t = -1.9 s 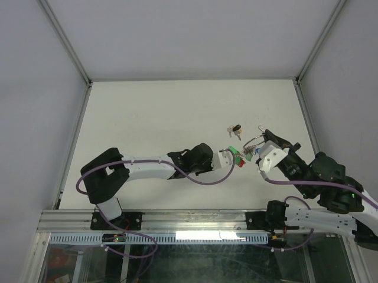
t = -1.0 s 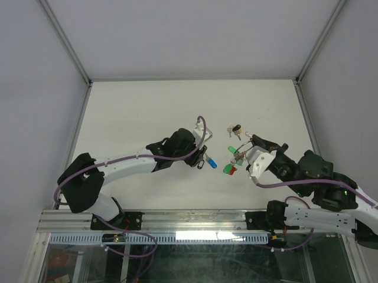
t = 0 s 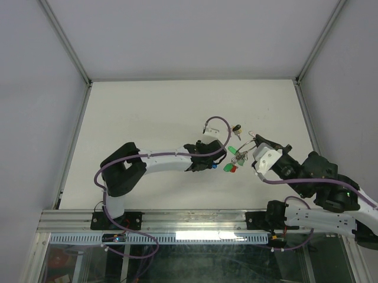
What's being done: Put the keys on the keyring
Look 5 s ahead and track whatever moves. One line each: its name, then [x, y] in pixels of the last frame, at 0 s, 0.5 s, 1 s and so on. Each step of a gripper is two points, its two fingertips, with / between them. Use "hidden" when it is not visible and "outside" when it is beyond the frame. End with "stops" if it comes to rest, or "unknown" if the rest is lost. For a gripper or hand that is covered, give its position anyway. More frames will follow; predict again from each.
large keyring with green and red tagged keys: [240, 154] [240, 154] [240, 154] [240, 154] [237, 157] [231, 164] [223, 171] [219, 174] [216, 177] [211, 183] [197, 191]
key with black tag: hidden hidden hidden hidden hidden [192, 150] [174, 133] [167, 138] [172, 144] [185, 147] [189, 153]
robot's left gripper: [200, 159]/[206, 160] [198, 157]/[203, 158] [200, 157]/[205, 159] [202, 158]/[203, 158] [197, 155]/[197, 155] [192, 144]/[193, 144] [178, 134]/[178, 135] [167, 139]/[168, 140] [174, 141]/[175, 141] [186, 139]/[187, 140] [192, 150]/[192, 151]
robot's right gripper: [254, 135]/[254, 135] [254, 136]/[254, 136] [254, 136]/[254, 136] [254, 136]/[254, 136] [253, 137]/[253, 137] [241, 144]/[241, 144] [228, 155]/[228, 155] [227, 156]/[227, 156] [222, 159]/[222, 159] [216, 167]/[216, 167] [197, 176]/[197, 176]

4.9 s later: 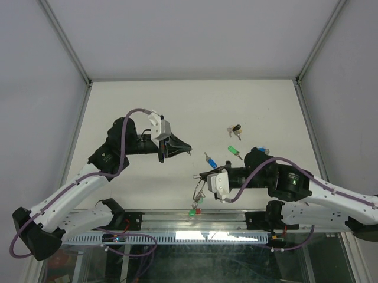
large keyring with green and red tagged keys: [198, 193] [190, 179] [189, 182] [188, 183] [190, 181] [193, 178] [194, 183] [191, 184] [191, 187] [191, 189] [191, 191]
key with black tag: [189, 152] [188, 159] [185, 160] [184, 161] [183, 162] [183, 163] [183, 164] [183, 167] [183, 169] [183, 171] [183, 174]
robot's left gripper: [192, 148]/[192, 149] [190, 153]/[190, 155] [186, 154]/[186, 155] [185, 154]/[185, 156] [185, 154]/[184, 156] [184, 157]/[184, 158] [186, 158]/[186, 160] [186, 161]/[186, 162] [186, 164]/[186, 165] [185, 166]/[185, 167] [185, 168]/[185, 169]
robot's right gripper: [199, 176]/[199, 176] [192, 164]/[192, 164] [191, 164]/[191, 164] [189, 167]/[189, 167] [188, 166]/[188, 166] [189, 160]/[189, 160] [191, 164]/[191, 163] [189, 167]/[189, 167] [188, 167]/[188, 167] [188, 169]/[188, 169] [187, 173]/[187, 172]

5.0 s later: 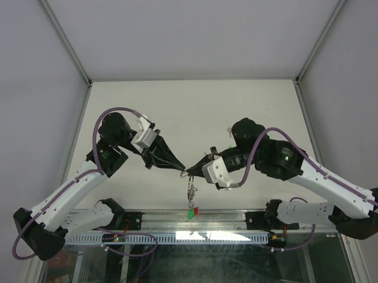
large keyring with green and red tagged keys: [191, 192] [190, 192] [189, 191] [189, 192] [189, 193] [190, 194] [191, 193] [193, 190] [195, 187] [196, 177] [192, 164]
key with black tag: [183, 174] [182, 174] [181, 175] [181, 176] [181, 177] [182, 178] [183, 179] [185, 178] [186, 177] [193, 169] [197, 157]
robot's left gripper: [185, 168]/[185, 169] [184, 170]/[183, 172] [184, 171]/[183, 172] [184, 172]/[183, 173] [184, 174]/[183, 175] [185, 176]/[184, 177] [185, 177]/[184, 178] [184, 179]/[183, 180] [185, 177]/[183, 180] [188, 165]/[183, 177] [180, 139]/[182, 160]
robot's right gripper: [187, 173]/[187, 173] [186, 172]/[186, 172] [186, 172]/[185, 172] [186, 173]/[186, 173] [186, 174]/[186, 173] [187, 174]/[187, 174] [189, 174]/[189, 174] [190, 173]/[190, 173] [195, 168]/[195, 168] [199, 159]/[199, 159] [201, 147]/[201, 147]

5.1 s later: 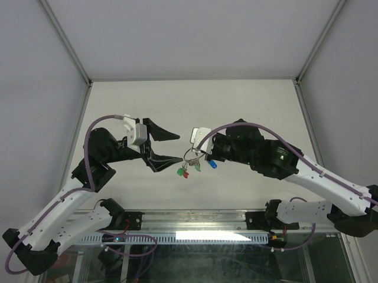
large keyring with green and red tagged keys: [191, 161] [190, 150] [190, 146] [188, 137] [180, 133] [181, 132] [180, 136] [174, 140] [165, 145] [167, 147] [167, 147]
key with black tag: [198, 154] [196, 144] [197, 141] [193, 144] [186, 138] [185, 139] [183, 143] [179, 149] [176, 144] stops
robot's left gripper: [180, 137]/[183, 158] [187, 134]/[191, 150] [191, 139]/[191, 140] [187, 131]/[188, 132] [180, 127]/[181, 128] [180, 127]/[181, 128] [179, 132]/[180, 132] [171, 137]/[172, 137] [159, 135]/[162, 135] [149, 128]/[159, 129] [130, 123]/[150, 128]
robot's right gripper: [202, 144]/[202, 144] [203, 138]/[203, 138] [203, 135]/[203, 135] [204, 142]/[211, 132] [205, 130]/[215, 120] [212, 132]/[223, 126] [216, 131]/[227, 126] [218, 133]/[229, 128] [219, 138]/[230, 134] [221, 139]/[241, 133] [237, 138]/[259, 133]

